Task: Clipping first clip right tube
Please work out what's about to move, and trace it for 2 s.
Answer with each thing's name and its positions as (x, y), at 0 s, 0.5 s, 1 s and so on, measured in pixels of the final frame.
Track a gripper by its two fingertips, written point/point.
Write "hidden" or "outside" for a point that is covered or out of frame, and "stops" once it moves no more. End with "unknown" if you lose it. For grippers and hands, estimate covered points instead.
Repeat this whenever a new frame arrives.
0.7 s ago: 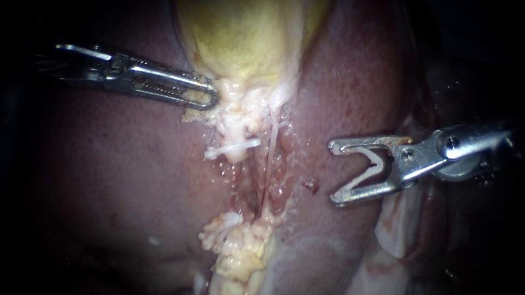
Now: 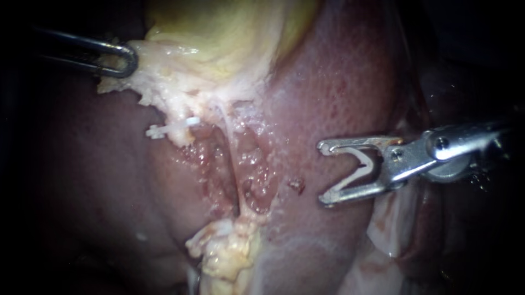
white surgical clip: (349, 170) (293, 184) (278, 198) (262, 212) (250, 223)
thin pale tube: (234, 162) (236, 164) (238, 166) (239, 169) (240, 170)
right gripper: (319, 147)/(320, 201) (267, 161)/(264, 211) (250, 183)/(248, 219) (233, 204)/(232, 227) (220, 221)/(219, 233)

